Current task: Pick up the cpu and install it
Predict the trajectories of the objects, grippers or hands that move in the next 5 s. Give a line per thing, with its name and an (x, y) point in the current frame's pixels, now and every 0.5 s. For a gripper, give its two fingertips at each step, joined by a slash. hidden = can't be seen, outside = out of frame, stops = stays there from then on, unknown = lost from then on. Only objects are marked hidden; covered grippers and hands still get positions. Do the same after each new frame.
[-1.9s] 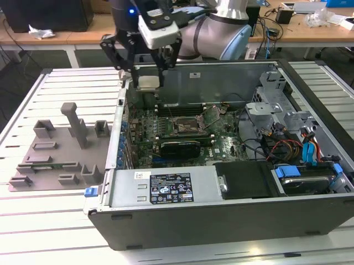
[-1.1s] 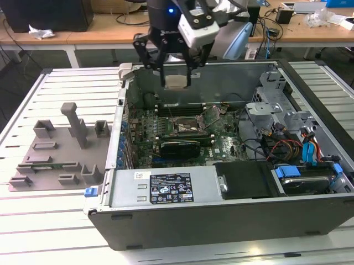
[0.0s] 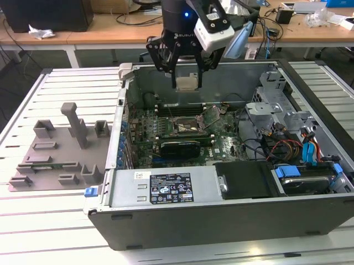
square silver CPU: (187, 84) (188, 88) (189, 92) (190, 95) (190, 98) (190, 101) (192, 104) (194, 108) (193, 111) (193, 114) (192, 116)
gripper: (199, 86)/(177, 86) (199, 90)/(178, 90) (200, 94)/(179, 94) (201, 97)/(181, 97) (201, 99)/(181, 99) (201, 102)/(181, 102) (202, 106)/(183, 106) (204, 110)/(185, 110) (203, 113)/(185, 114) (202, 116)/(185, 117) (202, 118)/(184, 119)

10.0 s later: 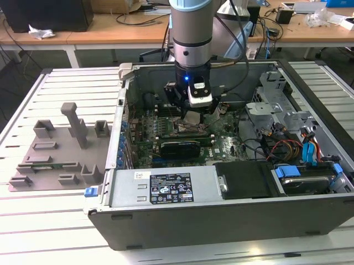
gripper: (201, 122)/(186, 118) (201, 123)/(186, 118) (201, 124)/(187, 118) (201, 124)/(187, 118) (201, 125)/(188, 118) (200, 127)/(189, 118) (199, 128)/(189, 118) (198, 128)/(190, 118) (197, 128)/(190, 118) stops

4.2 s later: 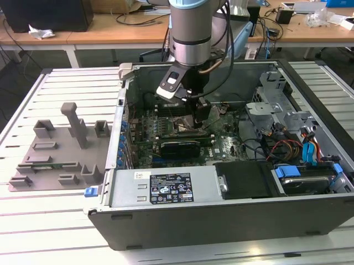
gripper: (197, 128)/(190, 117) (197, 126)/(190, 116) (196, 126)/(191, 116) (195, 127)/(191, 116) (194, 125)/(191, 115) (193, 126)/(191, 115) (191, 126)/(189, 116) (190, 128)/(188, 118) stops

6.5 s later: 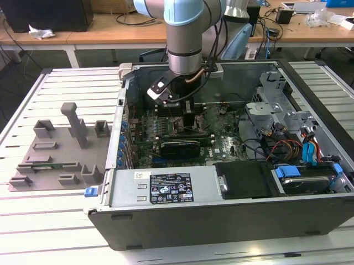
gripper: (188, 132)/(187, 121) (188, 132)/(187, 122) (188, 132)/(187, 122) (188, 132)/(187, 122) (188, 132)/(187, 121) (188, 131)/(187, 119) (189, 126)/(187, 114) (189, 123)/(187, 112) (189, 123)/(187, 111) (188, 120)/(188, 115) (188, 118)/(188, 118)

